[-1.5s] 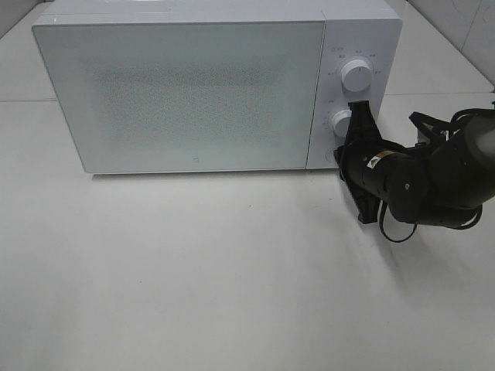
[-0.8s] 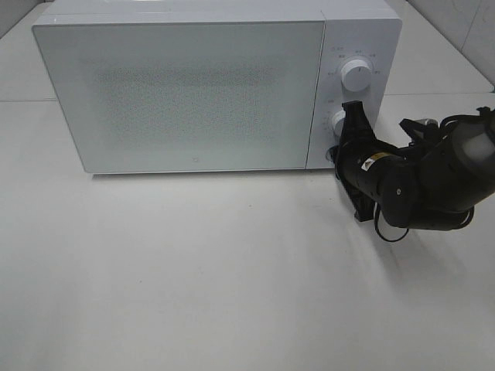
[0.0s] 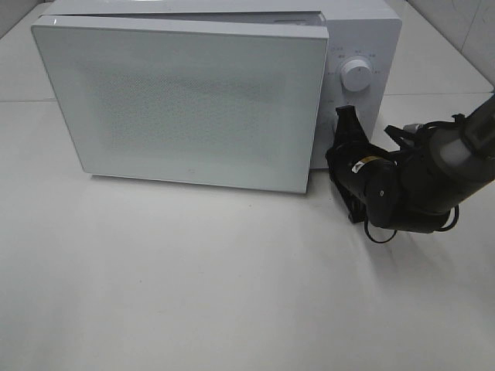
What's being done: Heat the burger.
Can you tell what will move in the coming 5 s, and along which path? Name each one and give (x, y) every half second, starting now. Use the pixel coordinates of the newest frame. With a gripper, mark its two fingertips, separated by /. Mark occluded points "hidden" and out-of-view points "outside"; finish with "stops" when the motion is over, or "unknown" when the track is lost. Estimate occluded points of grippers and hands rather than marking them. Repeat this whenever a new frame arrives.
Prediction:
white microwave door: (186, 105) (166, 126) (145, 147) (124, 169) stops
right gripper: (328, 152)/(328, 156) (328, 151)/(328, 155) (328, 150)/(328, 154) (329, 148)/(329, 152) (328, 151)/(329, 155) (335, 171)/(336, 175) (343, 195)/(346, 199) (346, 204)/(350, 209) (361, 186)/(364, 192) (368, 163)/(364, 181) (373, 139)/(368, 182)

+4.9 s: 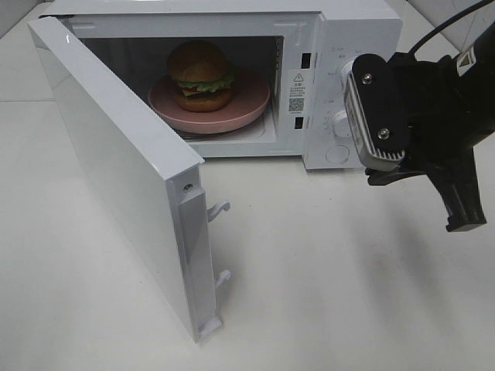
right gripper: (373, 138)/(368, 180) (372, 143)/(368, 189) (372, 149)/(369, 199) (351, 146)/(348, 197) (305, 129)/(303, 178) (272, 119)/(271, 167) (250, 113)/(250, 160) (233, 109)/(232, 155) (217, 103)/(217, 148) (212, 98)/(212, 141) (214, 94)/(213, 136)

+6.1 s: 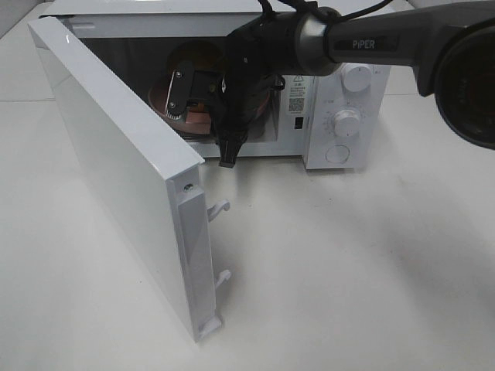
pink plate: (209, 100) (213, 97) (213, 102) (212, 107) (213, 114) (213, 117) (207, 111) (207, 111) (210, 111) (220, 116) (234, 124)
burger with lettuce and cheese: (200, 77) (209, 73) (208, 77) (207, 80) (204, 90) (201, 93) (199, 83) (198, 85) (198, 86) (207, 90) (221, 98)
right gripper: (216, 117)/(215, 133) (218, 120)/(217, 128) (218, 124)/(218, 132) (219, 129)/(218, 137) (224, 138)/(224, 145) (227, 141)/(228, 149) (227, 137)/(230, 145) (235, 136)/(237, 144) (246, 136)/(248, 144) (262, 140)/(265, 148) (282, 148)/(285, 156)

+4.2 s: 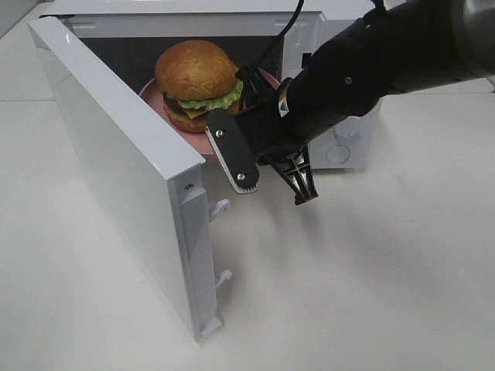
pink plate: (212, 111) (226, 120) (244, 128) (273, 136) (309, 148) (363, 168) (427, 176) (472, 169) (480, 161) (488, 152) hidden
burger with lettuce and cheese: (199, 87) (213, 94) (233, 100) (267, 103) (306, 111) (358, 128) (421, 133) (461, 128) hidden hidden hidden
right gripper: (252, 136)/(255, 144) (271, 144)/(274, 152) (294, 153)/(297, 160) (328, 163)/(331, 171) (368, 177)/(372, 186) (428, 204)/(431, 213) (459, 218)/(463, 228) outside outside outside outside

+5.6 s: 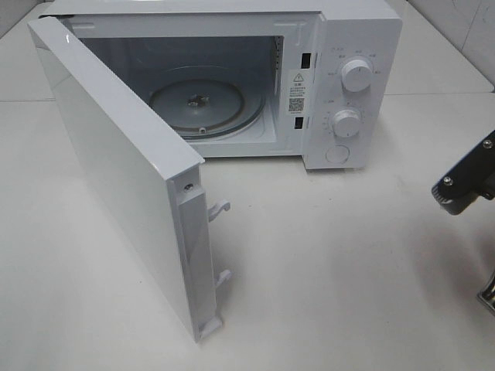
pink plate: hidden hidden hidden (490, 285) (488, 266) stops
right gripper: outside outside (492, 268)/(486, 278) (488, 261)/(475, 273) (482, 229)/(453, 240) (460, 206)/(426, 228) outside outside outside outside outside

